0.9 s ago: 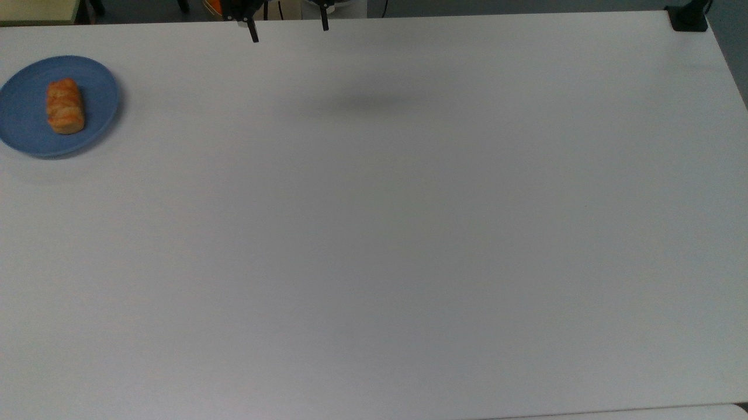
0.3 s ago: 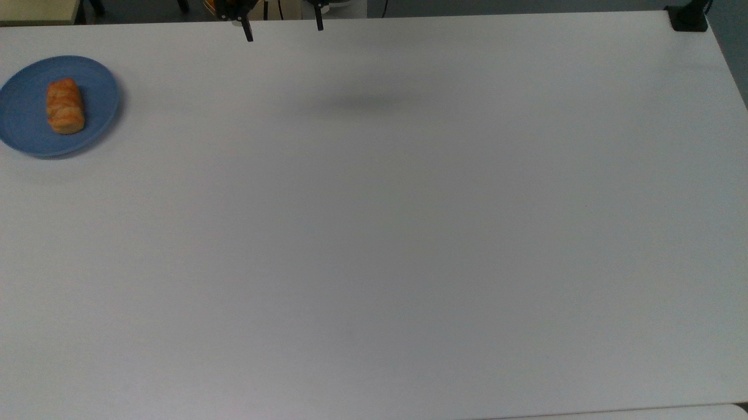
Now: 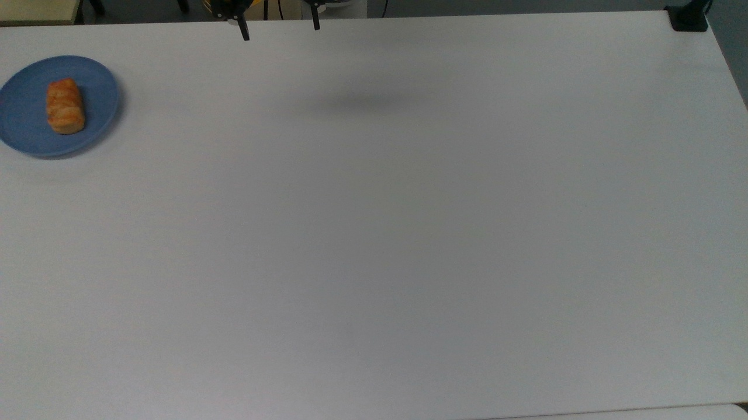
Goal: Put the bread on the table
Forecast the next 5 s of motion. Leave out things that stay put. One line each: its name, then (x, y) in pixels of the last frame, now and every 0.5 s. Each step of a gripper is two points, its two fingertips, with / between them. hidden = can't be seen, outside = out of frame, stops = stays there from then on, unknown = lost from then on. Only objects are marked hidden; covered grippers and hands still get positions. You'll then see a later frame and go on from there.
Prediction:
golden bread roll: (65, 106) (65, 106) (65, 106) (65, 106) (65, 106) (65, 106) (67, 106) (67, 106) (73, 81) (109, 29) (199, 6)
gripper: (250, 37)/(313, 28) (221, 33)/(284, 27) (109, 28)/(173, 26) (5, 43)/(68, 47) (21, 81)/(77, 78) (38, 103)/(90, 101) (50, 110)/(85, 108) (58, 111)/(77, 109) (40, 90)/(61, 89) (67, 38)/(91, 36) outside

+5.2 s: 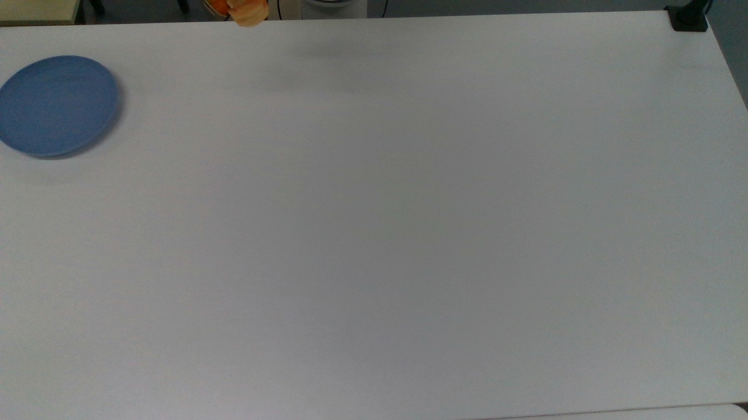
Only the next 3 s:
golden bread roll: (247, 2) (323, 42) (357, 106) (361, 110) stops
gripper: (229, 0)/outside (309, 44)/(331, 36) (342, 107)/(364, 102) (337, 111)/(370, 104) (326, 97)/(373, 90) (302, 29)/(360, 25) outside

